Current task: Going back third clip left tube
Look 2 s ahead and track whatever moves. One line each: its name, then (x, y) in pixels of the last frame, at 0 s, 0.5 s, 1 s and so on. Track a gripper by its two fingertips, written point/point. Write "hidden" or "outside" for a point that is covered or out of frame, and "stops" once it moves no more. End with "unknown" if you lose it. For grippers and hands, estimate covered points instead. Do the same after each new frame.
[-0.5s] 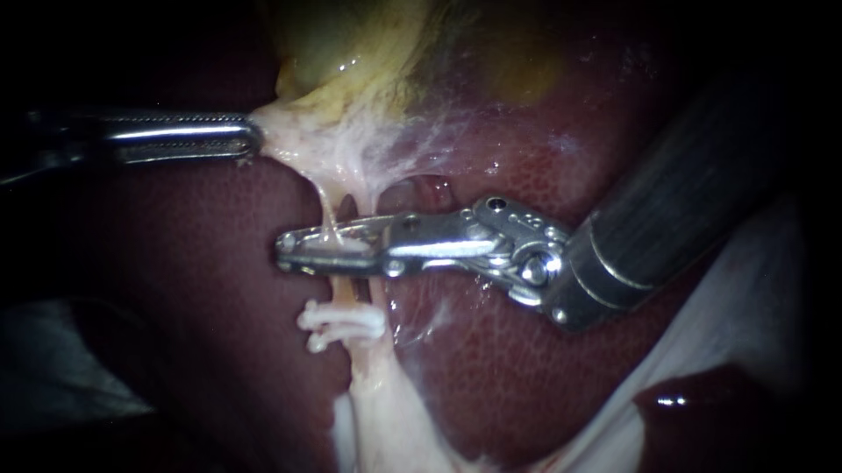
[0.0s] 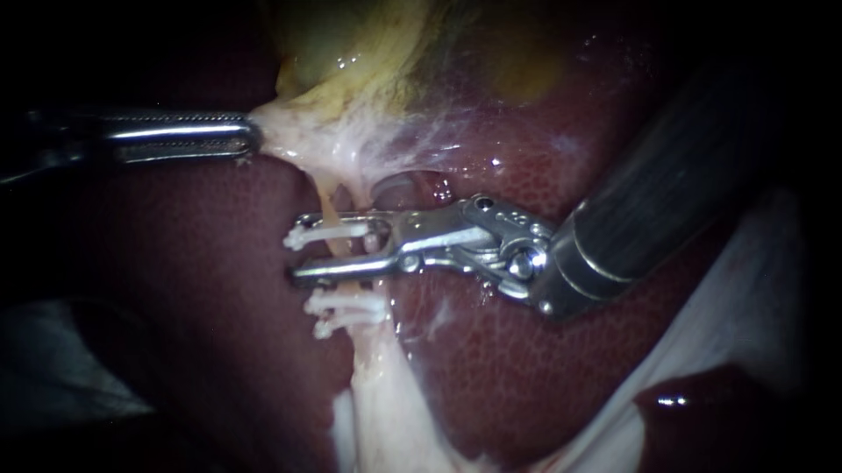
white surgical clip: (326, 235) (324, 230) (321, 230) (332, 237) (347, 247)
white surgical clip: (345, 302) (343, 303) (339, 300) (347, 306) (359, 317)
white surgical clip: (349, 319) (347, 317) (343, 318) (351, 325) (362, 335)
left gripper: (261, 126)/(262, 141) (258, 126)/(260, 140) (253, 124)/(255, 138) (267, 132)/(270, 147) (289, 145)/(292, 160)
right gripper: (296, 222)/(289, 275) (350, 233)/(351, 296) (458, 234)/(459, 314) (504, 231)/(505, 314) (512, 233)/(513, 315)

